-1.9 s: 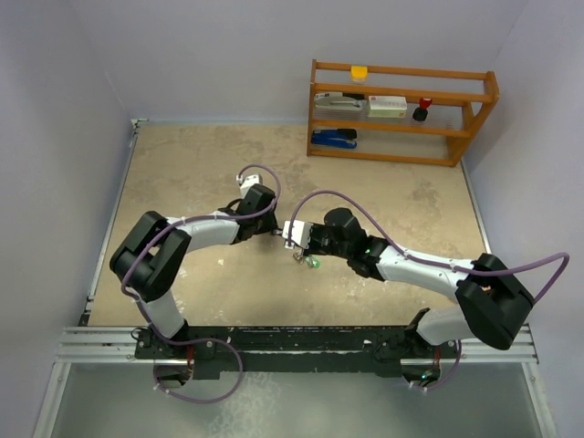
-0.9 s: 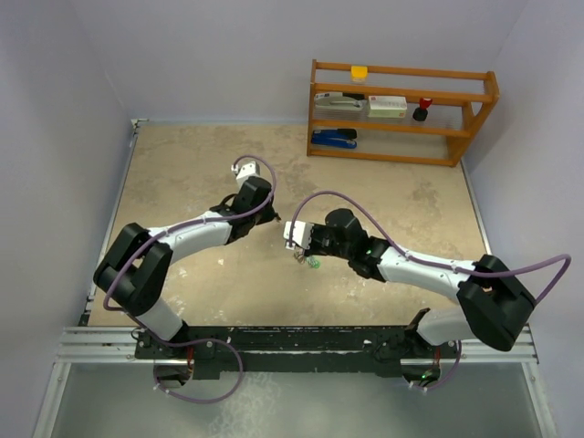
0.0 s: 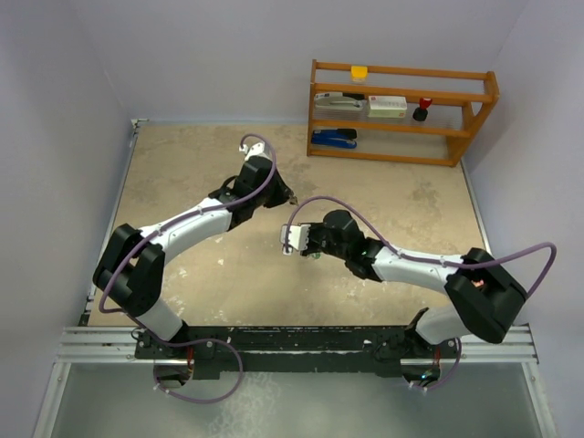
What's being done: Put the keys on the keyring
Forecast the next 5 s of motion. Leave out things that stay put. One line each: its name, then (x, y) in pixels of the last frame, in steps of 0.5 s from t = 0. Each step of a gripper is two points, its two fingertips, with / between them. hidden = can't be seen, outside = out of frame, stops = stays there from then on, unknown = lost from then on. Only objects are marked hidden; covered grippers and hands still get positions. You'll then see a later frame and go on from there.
metal keyring with keys and green tag: (308, 250) (305, 243) (304, 240) (304, 238) (304, 236) (304, 235) (304, 235) (305, 235) (305, 235) (305, 235) hidden
robot's right gripper: (299, 228)/(299, 228) (292, 220)/(292, 220) (288, 219)/(288, 219) (289, 218)/(289, 218) (290, 210)/(290, 210) stops

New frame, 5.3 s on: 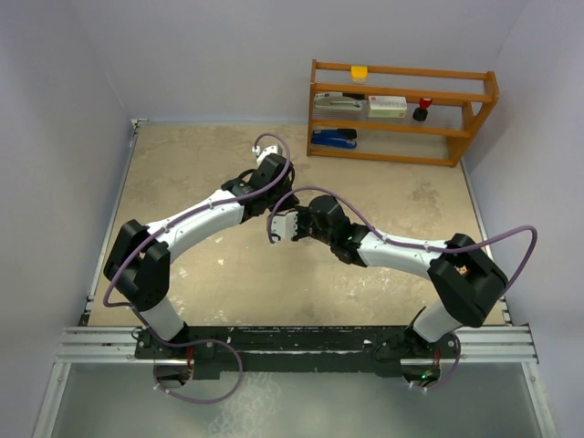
metal keyring with keys and green tag: hidden hidden hidden hidden (318, 233) (318, 234) (317, 236) (313, 238) (308, 239) (305, 239) (288, 237)
key with black tag: hidden hidden hidden hidden hidden (298, 194) (299, 192) (294, 198) (286, 212) (279, 214) (277, 214)
robot's left gripper: (296, 203)/(297, 203) (297, 203)/(298, 203) (300, 202)/(301, 201) (293, 204)/(294, 204) (290, 201)/(290, 201) (299, 196)/(300, 196) (301, 184)/(302, 184) (287, 185)/(288, 185) (286, 196)/(292, 195) (268, 177)/(281, 174) (240, 191)/(264, 183)
robot's right gripper: (296, 207)/(296, 207) (301, 206)/(301, 206) (306, 205)/(306, 205) (310, 201)/(310, 201) (308, 206)/(308, 206) (308, 210)/(308, 210) (308, 214)/(308, 214) (304, 219)/(304, 219) (302, 221)/(302, 221) (299, 220)/(299, 220) (275, 218)/(275, 218)

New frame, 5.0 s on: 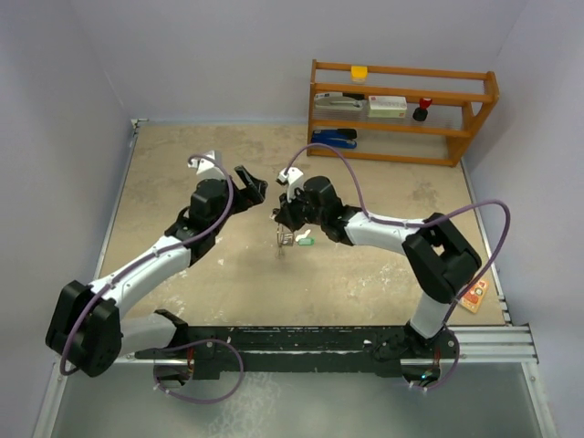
metal keyring with keys and green tag: (287, 237) (284, 239) (282, 242) (279, 244) (279, 244) (279, 244) (279, 244) (280, 244) (283, 242) (279, 234) (274, 227)
robot's left gripper: (240, 191)/(265, 183) (222, 202)/(245, 191) (219, 206)/(242, 195) (200, 205)/(222, 191) (198, 208)/(219, 194) (198, 210)/(220, 196) (198, 211)/(219, 196) (199, 211)/(220, 197) (203, 210)/(223, 196) (229, 209)/(248, 200) (247, 200)/(264, 194)
robot's right gripper: (275, 218)/(275, 218) (260, 225)/(262, 223) (258, 224)/(265, 219) (247, 227)/(253, 220) (248, 238)/(253, 231) (248, 234)/(251, 230) (249, 237)/(252, 233) (248, 233)/(248, 233) (255, 218)/(255, 218) (270, 197)/(270, 197) (273, 190)/(273, 190)

